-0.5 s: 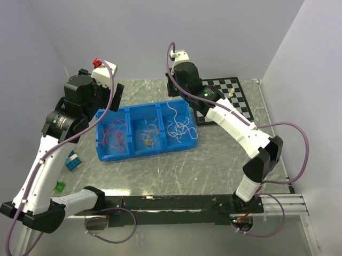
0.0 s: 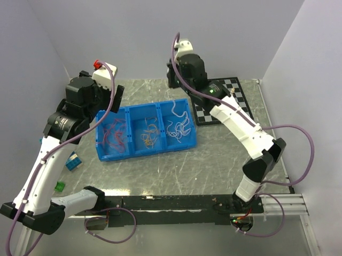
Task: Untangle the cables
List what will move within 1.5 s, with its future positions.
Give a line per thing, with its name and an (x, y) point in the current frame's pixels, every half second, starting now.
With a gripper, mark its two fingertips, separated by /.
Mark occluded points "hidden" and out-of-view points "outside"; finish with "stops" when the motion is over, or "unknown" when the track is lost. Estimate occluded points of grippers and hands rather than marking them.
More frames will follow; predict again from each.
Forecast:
robot's left gripper: (95, 87)/(118, 96) (95, 88)/(118, 96) (94, 89)/(117, 97) (100, 94)/(121, 102)
robot's right gripper: (168, 74)/(168, 74) (175, 65)/(175, 65) (174, 102)/(174, 102) (165, 120)/(177, 119)

